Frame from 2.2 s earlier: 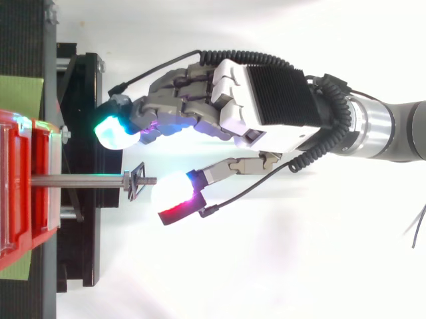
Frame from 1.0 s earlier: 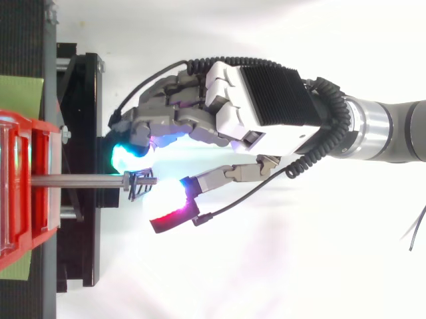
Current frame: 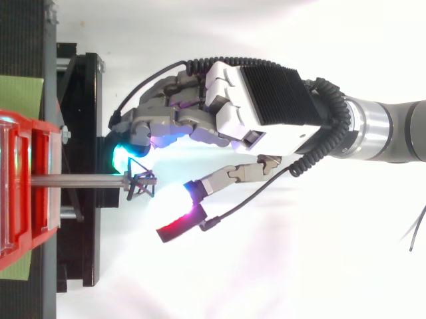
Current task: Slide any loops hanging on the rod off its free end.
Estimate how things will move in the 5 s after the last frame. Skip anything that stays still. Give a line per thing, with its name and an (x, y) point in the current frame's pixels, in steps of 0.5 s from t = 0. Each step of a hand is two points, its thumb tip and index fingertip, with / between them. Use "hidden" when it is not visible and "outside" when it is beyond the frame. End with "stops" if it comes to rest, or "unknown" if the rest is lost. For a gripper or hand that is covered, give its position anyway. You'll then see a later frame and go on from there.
black rubber band: (135, 182) (135, 182) (135, 182) (136, 182) (136, 183) (136, 187) (136, 187) (134, 189) (138, 201) (158, 186) (178, 165)
black rubber band: (140, 177) (141, 177) (142, 177) (142, 177) (143, 177) (144, 180) (143, 182) (141, 188) (149, 197) (170, 177) (192, 153)
black rubber band: (146, 183) (144, 184) (144, 184) (145, 185) (146, 185) (146, 185) (146, 186) (147, 186) (154, 195) (174, 173) (197, 148)
threaded metal rod: (93, 181) (93, 181) (93, 181) (93, 181) (93, 181) (93, 183) (93, 183) (93, 182) (93, 193) (97, 187) (97, 188)
robot hand: (152, 213)/(131, 175) (154, 214)/(129, 173) (153, 212)/(130, 174) (151, 209)/(132, 176) (149, 205)/(134, 177) (146, 199)/(134, 181) (145, 203)/(135, 188) (147, 210)/(138, 193) (152, 211)/(142, 192) (171, 191)/(169, 173) (194, 173)/(197, 156)

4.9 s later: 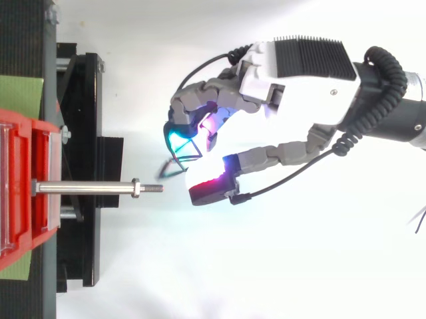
black rubber band: (170, 169) (210, 152) (206, 170) (202, 189) stops
black rubber band: (186, 156) (220, 141) (225, 160) (230, 179) (224, 183) (220, 185) (228, 184) (220, 186) (212, 187) (211, 184) (211, 182)
black rubber band: (190, 150) (227, 140) (233, 157) (238, 173) (236, 175) (233, 177) (240, 176) (236, 177) (232, 178) (232, 180) (234, 181)
robot hand: (188, 178)/(189, 158) (220, 154)/(228, 148) (222, 168)/(231, 159) (224, 181)/(233, 171) (222, 183)/(231, 173) (218, 185)/(228, 177) (220, 201)/(223, 185) (217, 194)/(224, 184) (214, 187)/(226, 184) (214, 190)/(226, 186) (215, 195)/(226, 188)

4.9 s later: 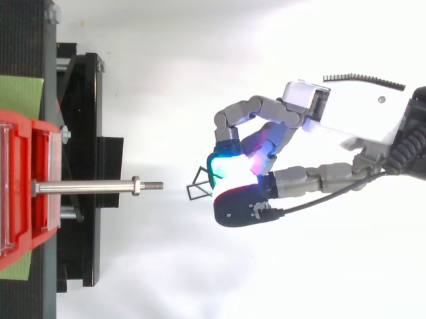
black rubber band: (210, 181) (217, 183) (218, 182) (216, 186) (216, 189) (215, 190) (211, 191) (213, 196) (218, 195) (224, 192) (227, 190)
black rubber band: (232, 181) (239, 184) (241, 182) (240, 185) (240, 188) (242, 191) (244, 191) (247, 193) (246, 190) (245, 185) (245, 182)
robot hand: (214, 193)/(226, 187) (217, 205)/(225, 191) (216, 206)/(224, 190) (214, 208)/(224, 193) (216, 214)/(224, 196) (216, 217)/(226, 197) (213, 218)/(226, 197) (216, 219)/(230, 199) (215, 213)/(231, 198) (212, 206)/(231, 197) (211, 202)/(230, 196)

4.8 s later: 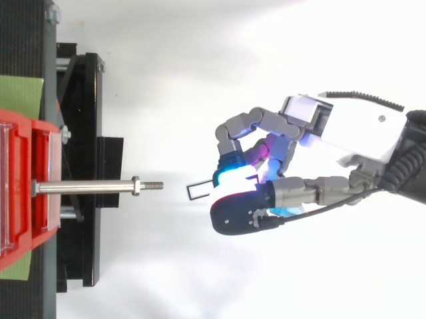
robot's hand: (265, 212) (262, 211) (256, 214) stops

